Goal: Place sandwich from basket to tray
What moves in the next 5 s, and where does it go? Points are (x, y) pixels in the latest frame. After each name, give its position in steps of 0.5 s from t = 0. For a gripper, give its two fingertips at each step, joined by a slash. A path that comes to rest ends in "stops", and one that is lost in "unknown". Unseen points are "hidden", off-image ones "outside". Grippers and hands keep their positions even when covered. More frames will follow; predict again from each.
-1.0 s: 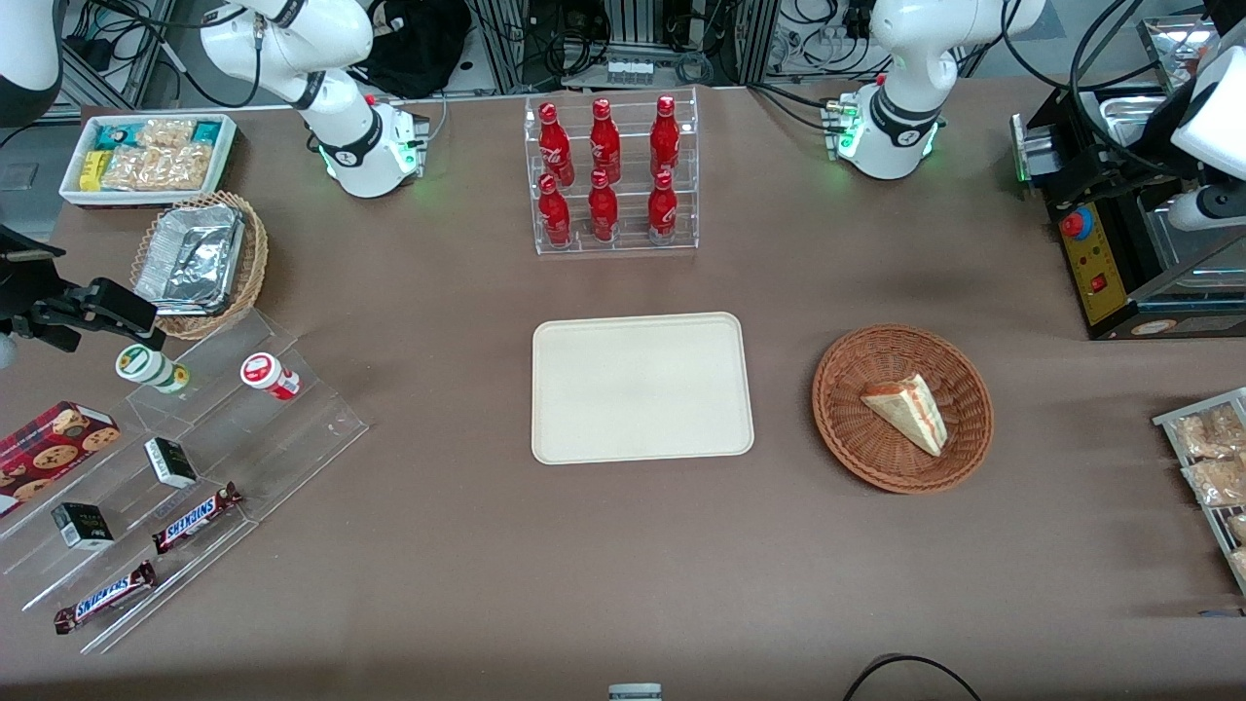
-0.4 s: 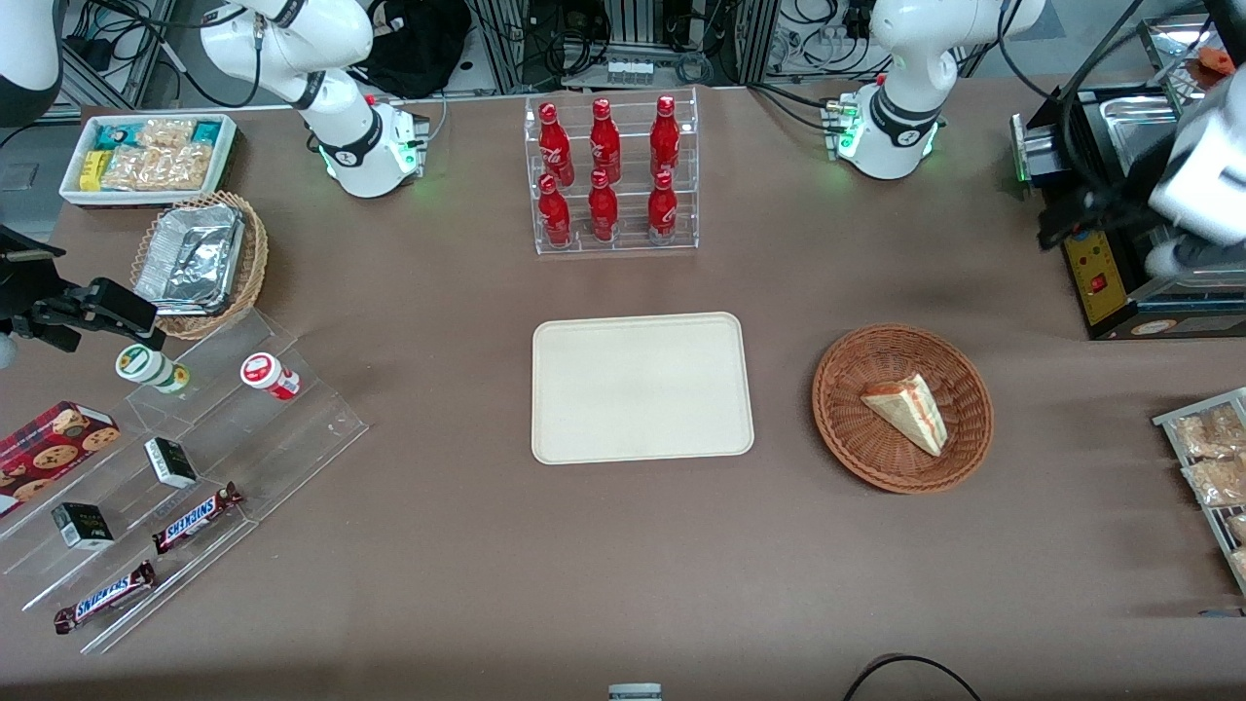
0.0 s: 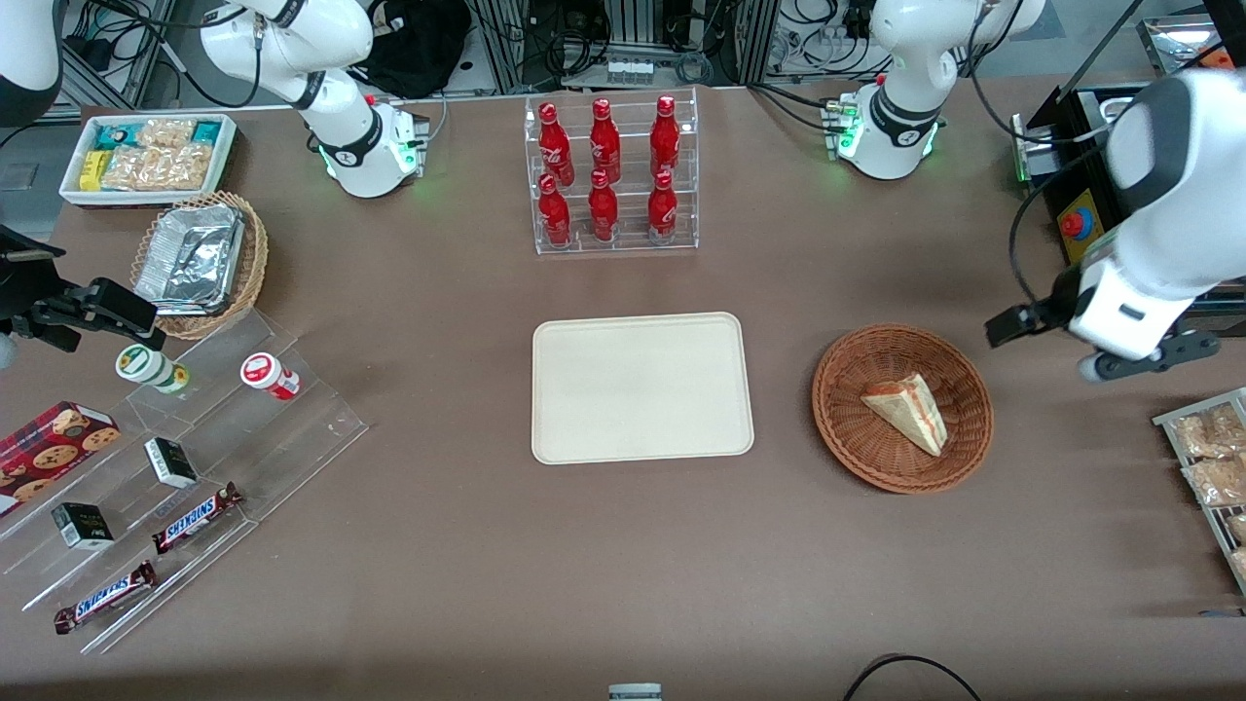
triangular sandwich: (907, 413) (907, 413) (907, 413) (907, 413) (907, 409) (880, 402) (775, 393) (670, 383) (658, 382) stops
gripper: (993, 341)/(1057, 324) (930, 385)/(972, 352) (905, 396)/(941, 362) (891, 415)/(924, 381) (897, 416)/(910, 402) (895, 380)/(903, 375) (733, 342)/(742, 340) (655, 347)/(663, 347) (641, 356)/(650, 356) (623, 361)/(657, 361) (619, 350)/(674, 348)

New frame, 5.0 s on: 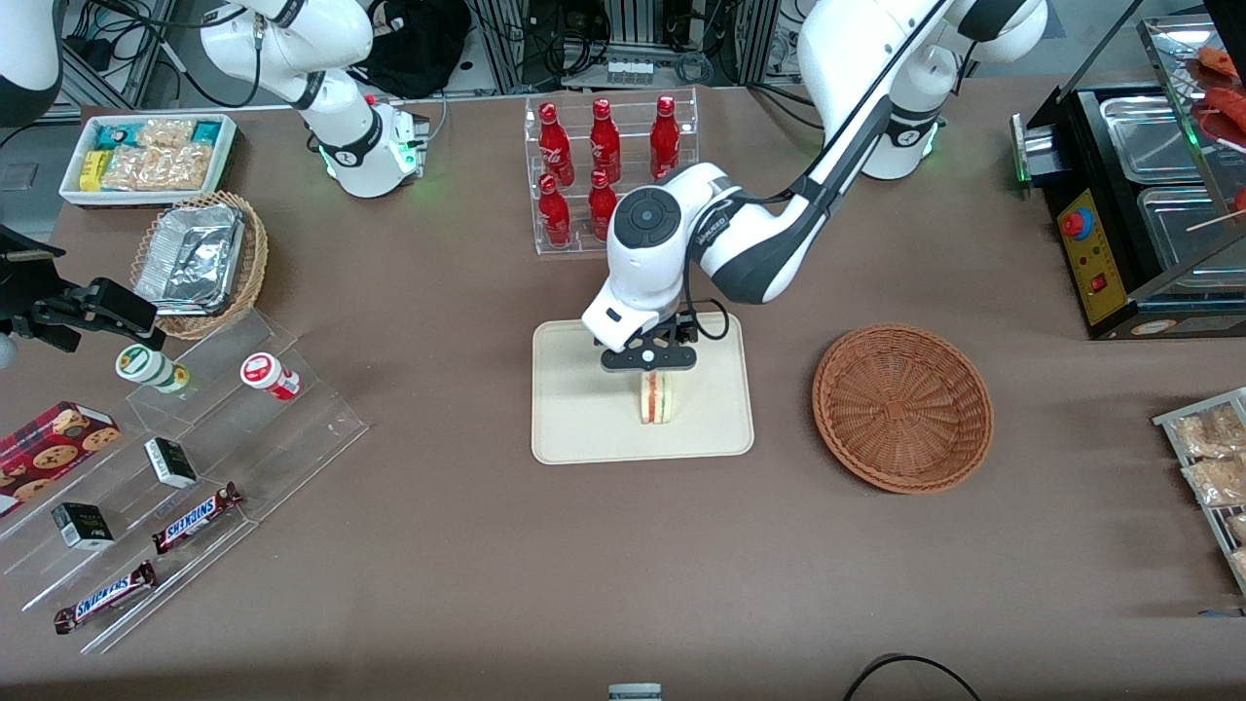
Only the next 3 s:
gripper: (619, 349)/(674, 347) (681, 328)/(746, 316) (833, 279)/(908, 256) (961, 233)/(1045, 215) (1048, 199)/(1133, 188) (1067, 202)/(1151, 192) (1057, 221)/(1141, 213)

